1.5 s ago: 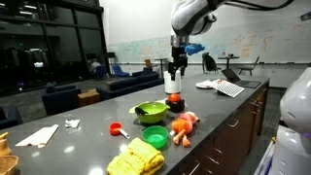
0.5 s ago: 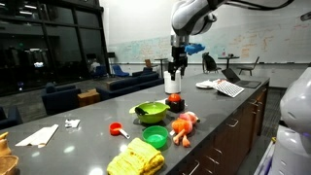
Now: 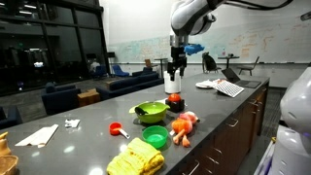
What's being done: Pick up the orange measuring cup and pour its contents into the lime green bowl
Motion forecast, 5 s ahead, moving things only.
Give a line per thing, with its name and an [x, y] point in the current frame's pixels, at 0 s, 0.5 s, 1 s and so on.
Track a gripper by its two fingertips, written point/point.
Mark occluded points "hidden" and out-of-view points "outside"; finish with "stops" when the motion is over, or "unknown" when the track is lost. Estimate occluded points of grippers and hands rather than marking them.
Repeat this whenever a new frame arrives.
gripper: [181, 76]/[173, 81] [166, 86]/[157, 91] [144, 99]/[134, 105] [130, 110]/[120, 116] [127, 118]/[115, 124] [126, 119]/[115, 126] [126, 121]/[114, 128] [125, 127]/[111, 134] [127, 127]/[113, 134] [130, 131]/[116, 138] [130, 131]/[121, 135]

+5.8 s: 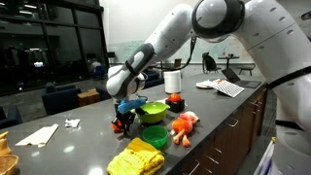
orange measuring cup: [120, 127] [119, 129] [120, 130] [120, 129] [119, 129] [116, 129] [111, 130] [110, 131] [110, 132] [111, 137] [111, 137]
gripper: [128, 132]/[126, 134] [129, 134]/[126, 136] [130, 133]/[128, 135] [130, 130]/[128, 132] [128, 129]/[126, 131] [124, 128]/[122, 130] [120, 131]/[117, 133] [119, 132]/[117, 133] [118, 127]/[116, 129] [117, 118]/[115, 120] [117, 120]/[111, 124]

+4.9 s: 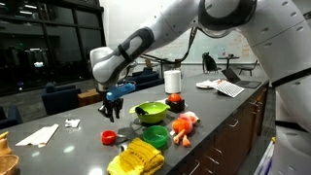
orange measuring cup: [111, 137] [111, 137] [111, 137] [111, 137] [111, 137] [111, 137] [111, 137] [110, 136] [109, 136] [106, 132] [106, 117]
gripper: [118, 118]/[113, 121] [118, 126]/[108, 132] [132, 127]/[127, 132] [127, 127]/[124, 133] [122, 129]/[118, 137] [120, 132]/[117, 140] [119, 134]/[115, 142] [118, 136]/[116, 139] [117, 137]/[116, 139] [113, 133]/[113, 135] [112, 121]/[110, 122]

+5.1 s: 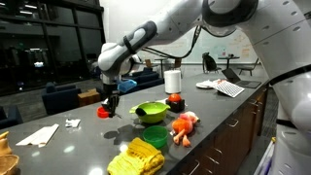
orange measuring cup: [105, 113] [117, 94] [124, 92] [129, 93] [134, 95] [134, 90] [134, 85] [140, 83] [145, 86] [143, 89] [142, 87]
gripper: [113, 116]/[111, 117] [123, 96]/[120, 96] [132, 95]/[130, 94] [134, 101]/[132, 100] [137, 102]/[136, 101] [135, 97]/[134, 95] [132, 92]/[132, 90] [139, 89]/[139, 86] [143, 91]/[143, 89] [141, 94]/[141, 92] [139, 91]/[140, 89]

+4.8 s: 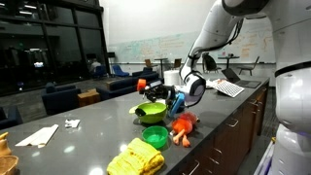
orange measuring cup: [142, 87] [142, 87] [143, 86] [143, 86] [143, 85] [140, 87] [133, 90] [123, 94] [117, 98] [119, 120] [116, 128]
black spoon: [141, 112] [141, 113] [143, 113] [145, 113] [145, 113] [145, 113] [145, 114] [139, 121] [132, 134] [130, 138] [130, 138]
gripper: [139, 92]/[140, 90] [140, 91]/[141, 88] [141, 90]/[142, 88] [141, 90]/[142, 88] [141, 90]/[142, 88] [140, 90]/[141, 88] [132, 96]/[132, 94] [122, 99]/[121, 97] [119, 106]/[117, 104] [124, 125]/[122, 125] [121, 131]/[119, 132]

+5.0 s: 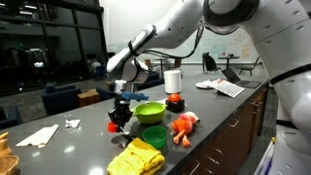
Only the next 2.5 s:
orange measuring cup: [116, 128] [105, 132] [102, 137] stops
gripper: [121, 131]/[119, 132] [112, 134]/[109, 135] [108, 138]/[102, 139] [109, 130]/[96, 133] [115, 119]/[102, 125] [125, 106]/[111, 112]

